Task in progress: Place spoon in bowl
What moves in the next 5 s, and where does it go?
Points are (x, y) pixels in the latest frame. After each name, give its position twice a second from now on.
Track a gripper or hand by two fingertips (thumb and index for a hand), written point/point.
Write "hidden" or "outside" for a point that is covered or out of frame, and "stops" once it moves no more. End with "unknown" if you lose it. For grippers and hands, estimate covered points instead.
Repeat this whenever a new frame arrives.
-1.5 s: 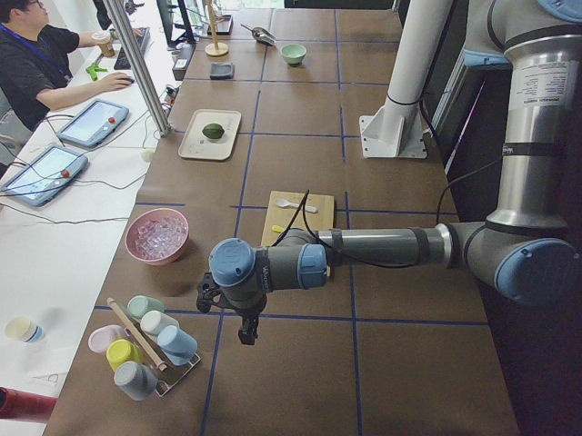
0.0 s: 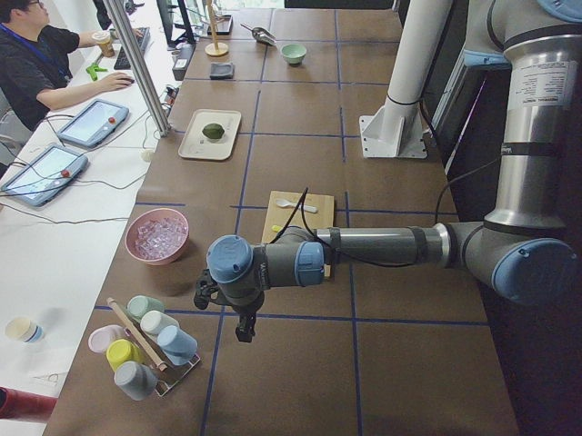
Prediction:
green bowl: (294, 54) (294, 54) (294, 54) (294, 54) (294, 54) (287, 67) (279, 82) (282, 107) (287, 120) (289, 124) (291, 128)
robot's left gripper: (252, 334)/(259, 300) (250, 332)/(257, 298) (249, 331)/(256, 297) (247, 329)/(255, 295) (246, 329)/(254, 295) (246, 328)/(254, 294) (245, 327)/(253, 293) (245, 327)/(253, 294) (245, 327)/(253, 294) (244, 326)/(252, 292) (237, 275)/(243, 246)
robot's right gripper: (291, 3)/outside (286, 24)/(288, 17) (290, 44)/(292, 36) (294, 51)/(296, 44) (295, 51)/(296, 49) (292, 46)/(292, 45) (282, 67)/(282, 67) (289, 103)/(289, 102) (295, 118)/(296, 117) (294, 120)/(297, 115) (285, 100)/(290, 90)

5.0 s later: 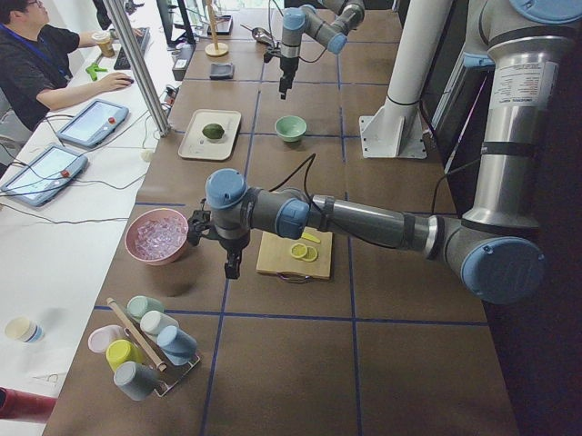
hand on the right: (125, 75)/(134, 79) (122, 64)/(131, 67) (120, 53)/(128, 56) (119, 47)/(126, 50) (119, 47)/(126, 50) (122, 61)/(130, 65) (125, 75)/(134, 79) stops
robot's left gripper: (237, 276)/(243, 247) (265, 218)/(265, 197) (288, 208)/(287, 189) (300, 211)/(298, 193) (299, 213)/(298, 195) (299, 212)/(297, 195) (299, 214)/(298, 198) (299, 214)/(298, 200) stops
robot's right gripper: (285, 100)/(291, 90) (278, 68)/(281, 56) (275, 49)/(277, 38) stops

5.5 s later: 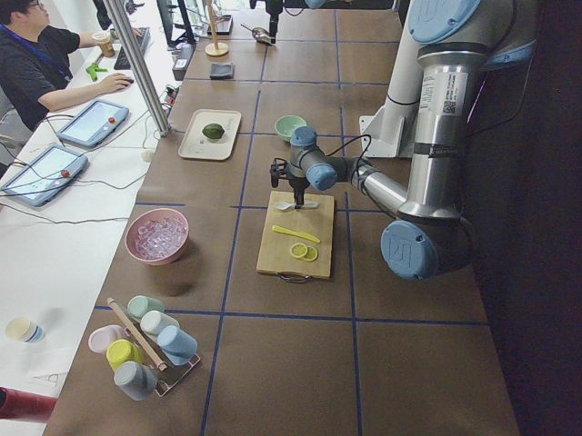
white spoon: (295, 205) (293, 179) (292, 153) (301, 129) (303, 123) (301, 124) stops
robot's left gripper: (298, 209)/(298, 206) (298, 203)/(298, 200) (296, 163)/(296, 160) (305, 131)/(304, 128) (307, 122)/(306, 119) (303, 124)/(302, 122) (302, 125)/(301, 122) (298, 127)/(294, 112) (281, 137)/(280, 120) (254, 182)/(260, 163) (243, 251)/(251, 225)
robot's right gripper: (275, 45)/(277, 34) (275, 45)/(277, 34) (275, 44)/(277, 33) (274, 38)/(276, 28) (277, 24)/(276, 14) (279, 15)/(278, 6) (279, 14)/(278, 5) (279, 15)/(278, 6) (285, 10)/(283, 3) (290, 6)/outside (288, 5)/outside

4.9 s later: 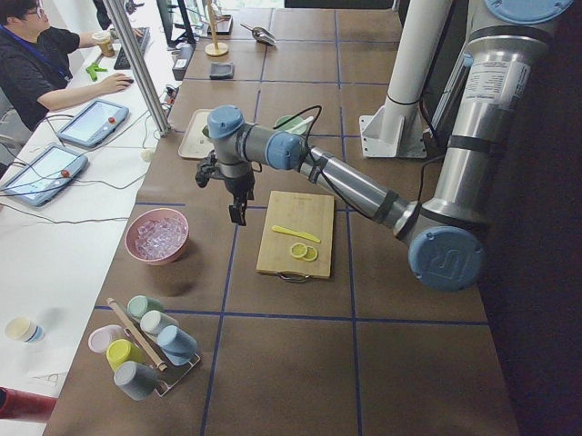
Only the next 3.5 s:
hand on the left: (105, 41)/(114, 35) (105, 41)/(114, 35) (105, 41)/(114, 35) (105, 41)/(114, 35) (105, 41)/(114, 35) (105, 41)/(114, 35) (103, 26)/(109, 21) (100, 12)/(105, 7)
robot's left gripper: (244, 226)/(251, 203) (246, 300)/(255, 269) (247, 330)/(254, 297) (237, 336)/(242, 302) (246, 322)/(249, 289) (251, 322)/(256, 289) stops

